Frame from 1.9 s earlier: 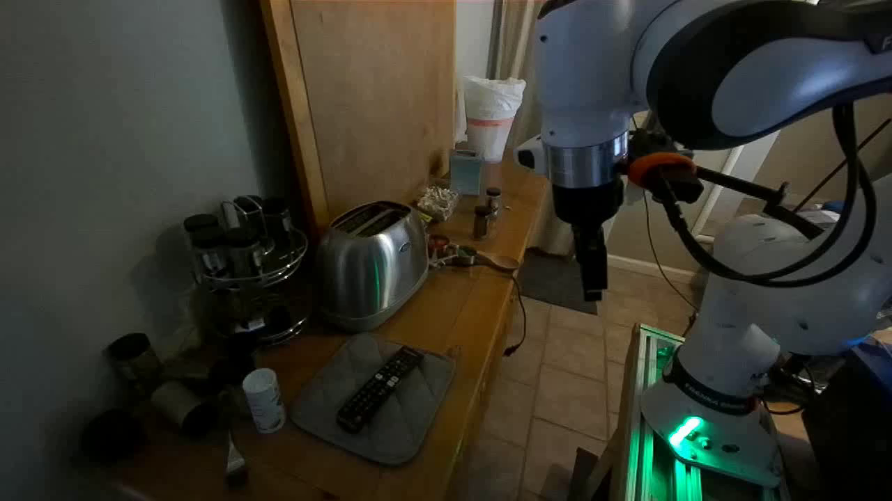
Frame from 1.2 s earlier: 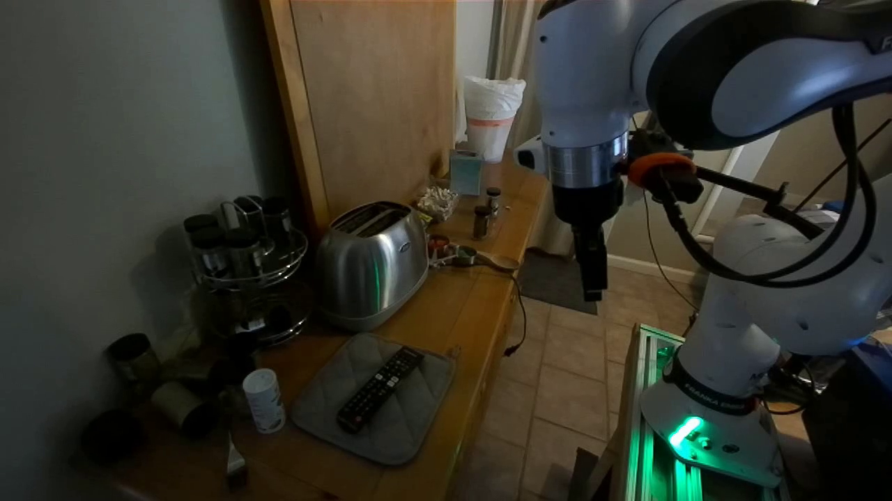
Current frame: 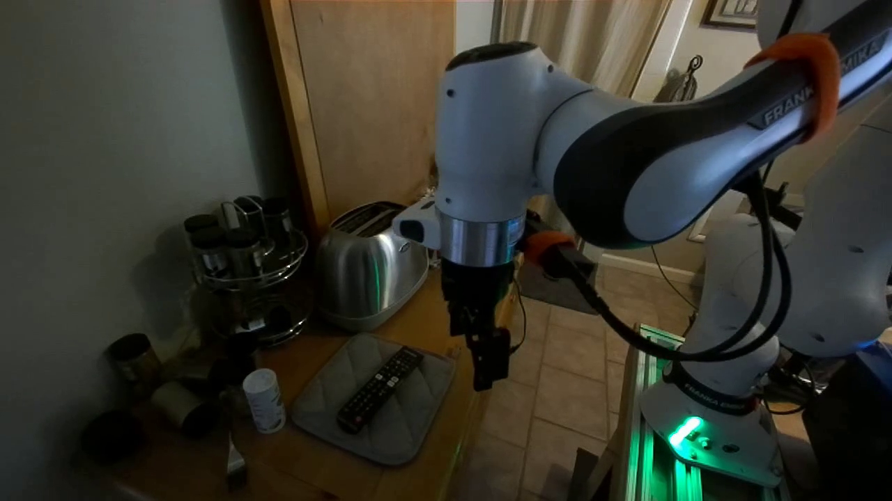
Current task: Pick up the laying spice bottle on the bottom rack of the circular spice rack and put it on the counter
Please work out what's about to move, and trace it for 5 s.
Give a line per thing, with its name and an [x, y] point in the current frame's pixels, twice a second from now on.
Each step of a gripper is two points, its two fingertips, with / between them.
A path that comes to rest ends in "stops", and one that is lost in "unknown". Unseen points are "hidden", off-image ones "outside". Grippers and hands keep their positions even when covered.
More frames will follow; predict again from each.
gripper: [457, 333]/[479, 383] [405, 354]/[422, 409] [401, 316]/[406, 367] [401, 316]/[400, 364] [392, 310]/[375, 349] [377, 316]/[345, 346] [365, 311]/[327, 335] [333, 308]/[291, 330] [330, 311]/[287, 333] [332, 312]/[290, 332] [326, 318]/[283, 333]

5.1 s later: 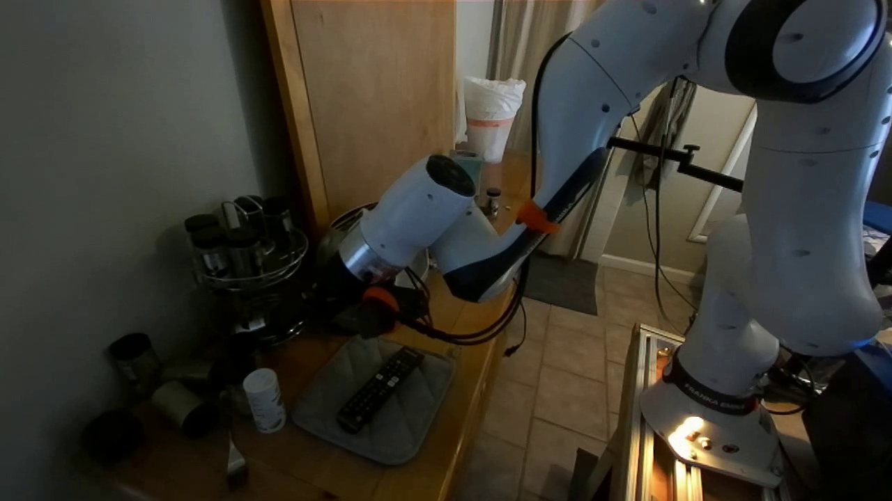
gripper: [322, 320]/[278, 333] [307, 309]/[263, 317] [307, 320]/[263, 328] [300, 332]/[255, 337] [291, 329]/[245, 330] [278, 332]/[243, 331] [276, 330]/[242, 327] [275, 320]/[242, 315] [273, 320]/[244, 316] [270, 320]/[250, 318] [273, 327]/[252, 325]

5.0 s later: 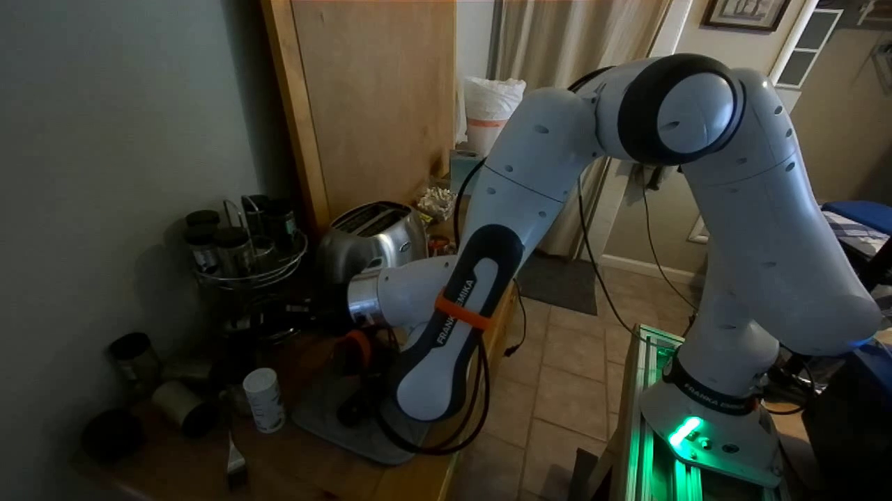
spice bottle with black lid: [251, 320] [251, 320] [251, 320] [250, 320] [248, 320] [247, 319] [245, 316] [237, 298] [242, 296] [246, 296] [252, 296]
gripper: [273, 327]/[252, 325] [277, 323]/[255, 323] [285, 320]/[257, 322] [287, 320]/[251, 322] [276, 322]/[249, 324] [272, 321]/[251, 323] [270, 317]/[249, 317] [259, 299]/[236, 298] [265, 299]/[240, 298] [286, 298]/[261, 296] [307, 297]/[282, 295]

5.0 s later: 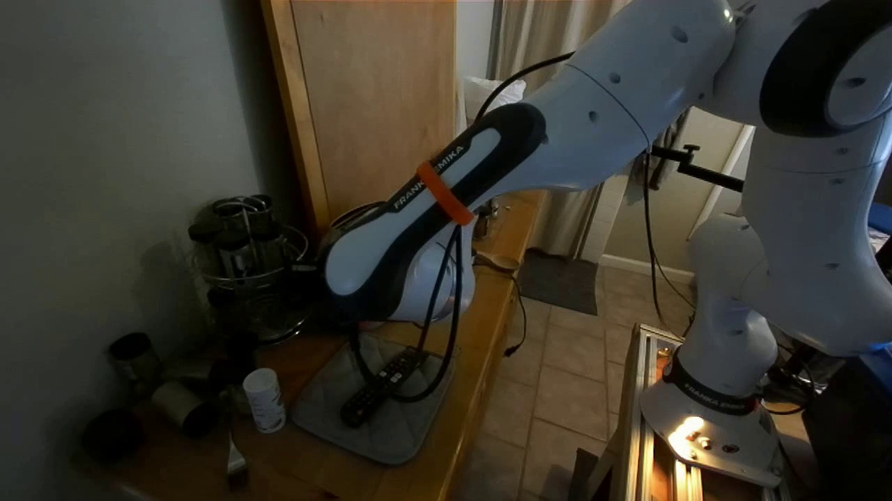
spice bottle with black lid: [252, 296] [261, 299] [267, 299] [273, 302] [279, 306] [294, 303] [341, 298] [353, 292] [364, 286] [375, 268] [390, 245]
gripper: [307, 297]/[282, 295] [318, 296]/[293, 296] [314, 287]/[289, 286] [317, 298]/[292, 299] [295, 283]/[267, 285] [306, 274]/[276, 282] [350, 267]/[324, 282] [358, 267]/[333, 282] [371, 258]/[346, 272] [386, 238]/[364, 250] [390, 211]/[372, 220]

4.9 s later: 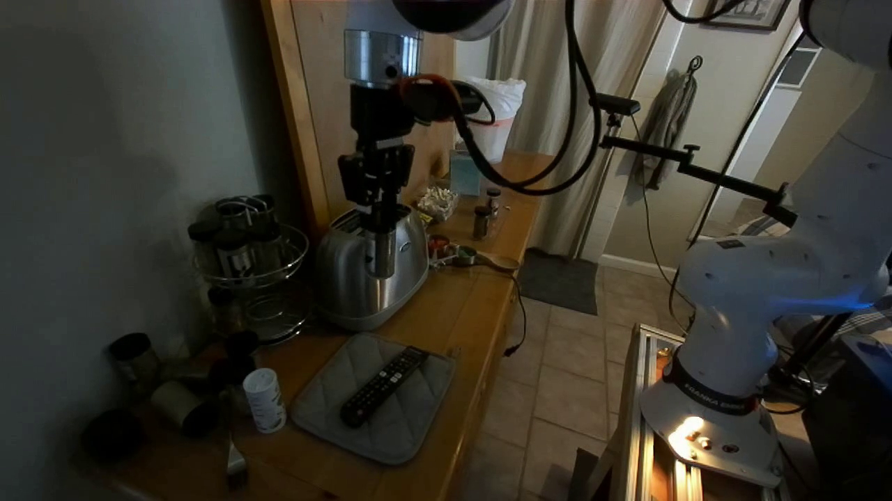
spice bottle with black lid: [381, 248] [447, 228] [498, 230] [497, 234] [501, 249] [502, 257] [503, 264] [500, 279] [496, 291] [483, 289] [471, 287]
gripper: [388, 215]/[370, 224] [456, 199]/[447, 205] [503, 202]/[498, 210] [502, 206]/[496, 214] [506, 222]/[500, 231] [510, 224]/[502, 234] [511, 240]/[501, 250] [506, 266]/[494, 276] [506, 267]/[494, 278] [495, 267]/[481, 278] [483, 269]/[467, 277]

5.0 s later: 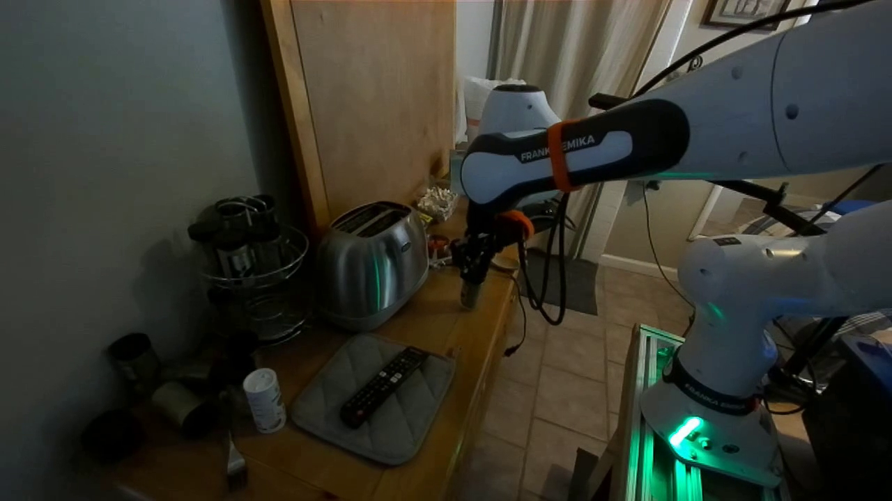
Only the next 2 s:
gripper: [483, 269]/[467, 277] [479, 267]/[461, 273] [479, 260]/[446, 268] [470, 236]/[436, 241] [486, 205]/[454, 208]

